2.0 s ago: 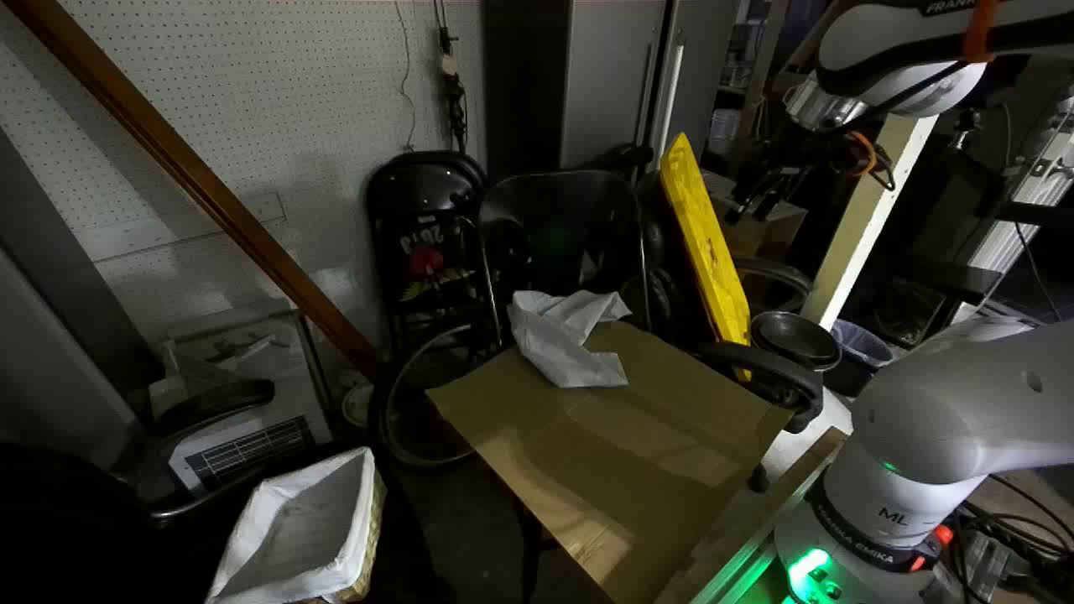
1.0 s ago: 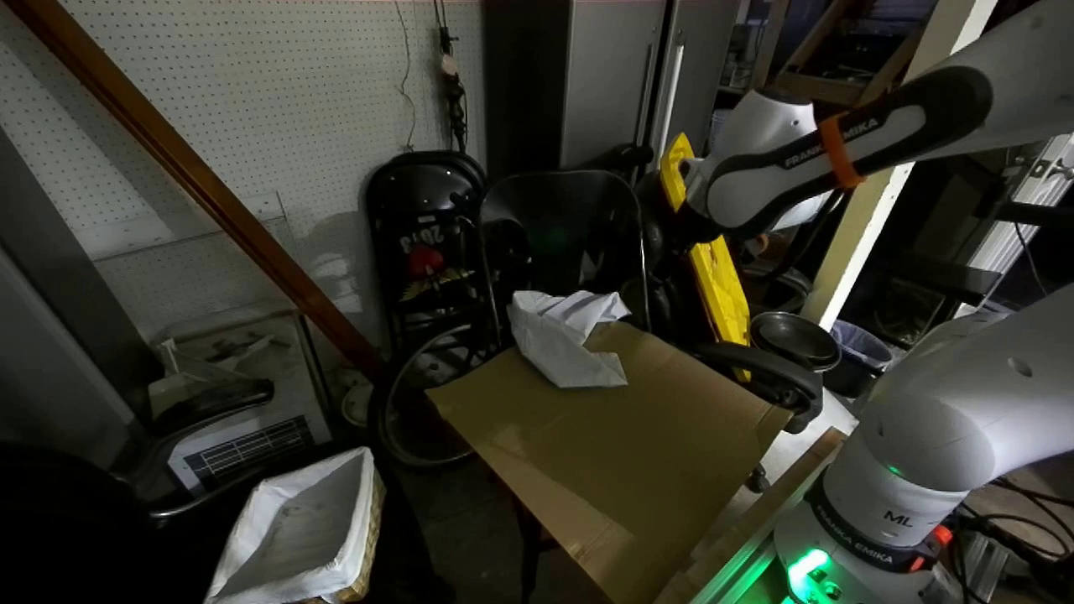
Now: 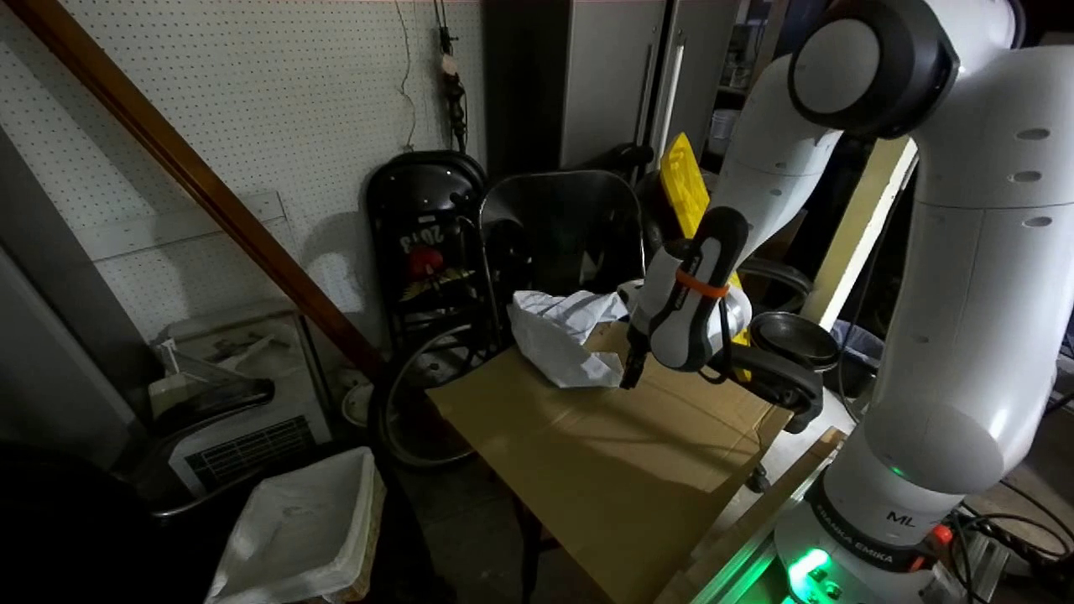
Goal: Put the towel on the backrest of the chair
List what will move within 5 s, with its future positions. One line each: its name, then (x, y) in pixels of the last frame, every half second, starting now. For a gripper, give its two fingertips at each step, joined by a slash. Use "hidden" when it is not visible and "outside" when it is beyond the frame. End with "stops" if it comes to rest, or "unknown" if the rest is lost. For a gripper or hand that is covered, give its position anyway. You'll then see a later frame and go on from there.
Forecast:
white towel: (564, 337) (564, 337) (564, 337) (564, 337) (564, 337) (564, 337) (564, 337) (564, 337) (563, 322) (563, 303) (562, 286)
gripper: (632, 353)/(624, 383) (630, 352)/(622, 382) (624, 363)/(618, 393) (609, 371)/(606, 388) (606, 369)/(604, 381) (618, 356)/(612, 382) (617, 368)/(613, 389) (609, 376)/(609, 380) (594, 363)/(594, 364) (549, 296)/(548, 297) (558, 205)/(558, 206)

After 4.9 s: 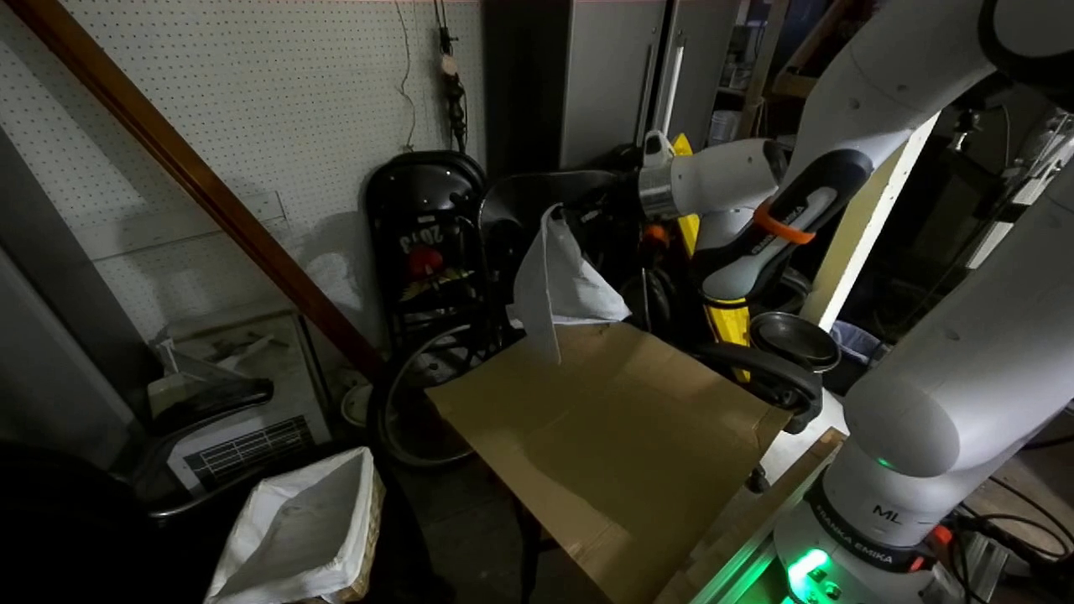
white towel: (562, 287) (563, 281) (555, 247) (555, 212) (562, 186) (588, 165) (637, 168) (680, 164) (745, 151) (810, 138) (812, 141)
gripper: (555, 213)/(554, 213) (561, 201)/(561, 202) (552, 138)/(552, 139) (537, 32)/(536, 32) outside outside outside outside outside outside outside

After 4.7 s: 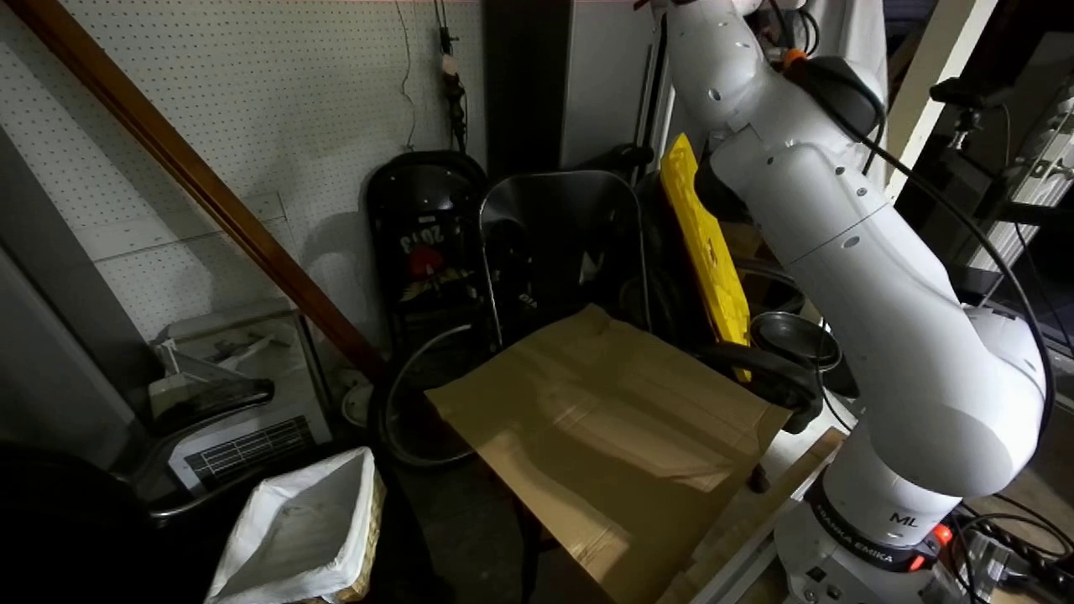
white towel: (832, 134) (802, 145) (792, 155) (789, 169) (790, 180) (800, 177) (762, 170) (701, 159) (683, 147) (665, 151) (630, 153)

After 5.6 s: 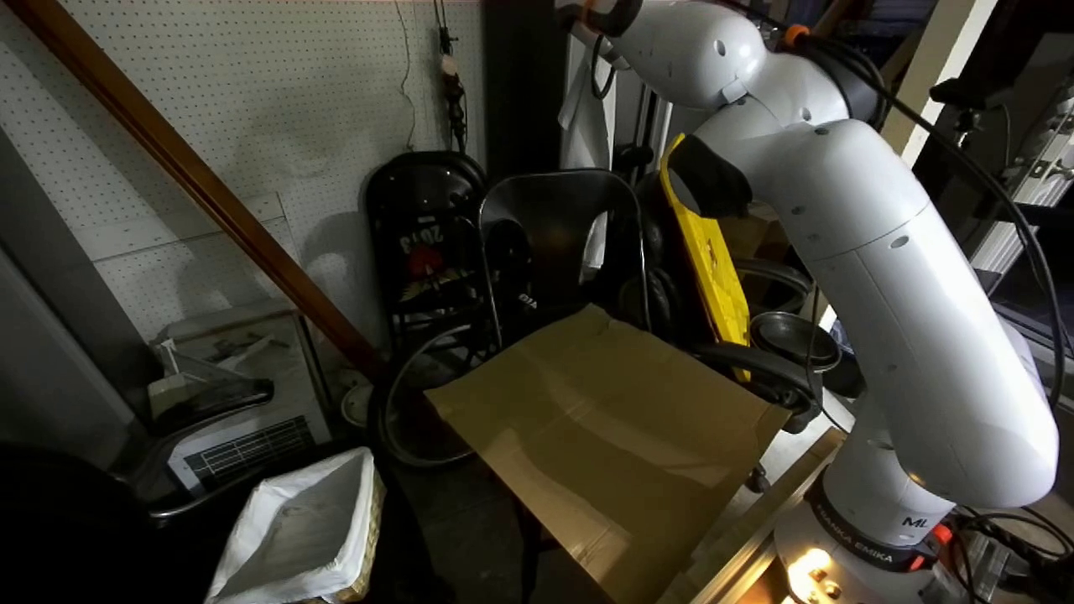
white towel: (589, 154) (587, 179) (584, 200) (594, 205) (597, 203) (580, 190) (562, 174) (591, 192) (594, 206) (590, 212) (586, 216)
gripper: outside (590, 8)/(589, 9) (595, 55)/(594, 55) (599, 82)/(599, 83) (612, 118)/(612, 119) (591, 89)/(591, 90) (568, 92)/(568, 93) (619, 117)/(619, 118) (629, 159)/(629, 160) (629, 168)/(629, 169) (619, 186)/(619, 186)

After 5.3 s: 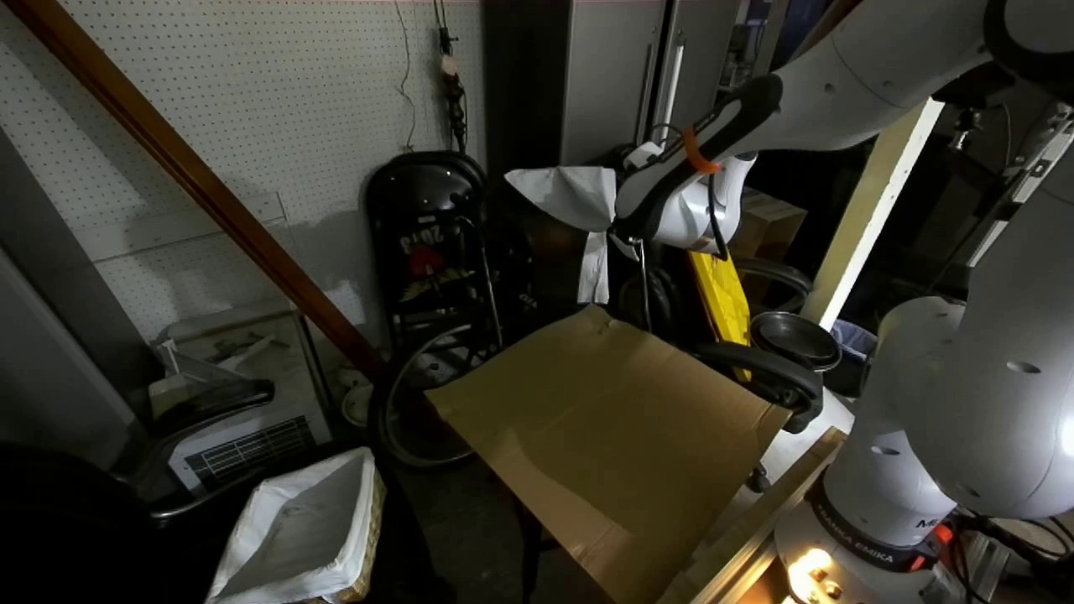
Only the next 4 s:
gripper: (611, 228)/(611, 229) (608, 269)/(608, 269) (606, 278)/(607, 279) (603, 275)/(607, 283) (616, 289)/(632, 313) (632, 302)/(654, 329) (658, 268)/(678, 289) (694, 218)/(696, 236) (715, 246)/(705, 266)

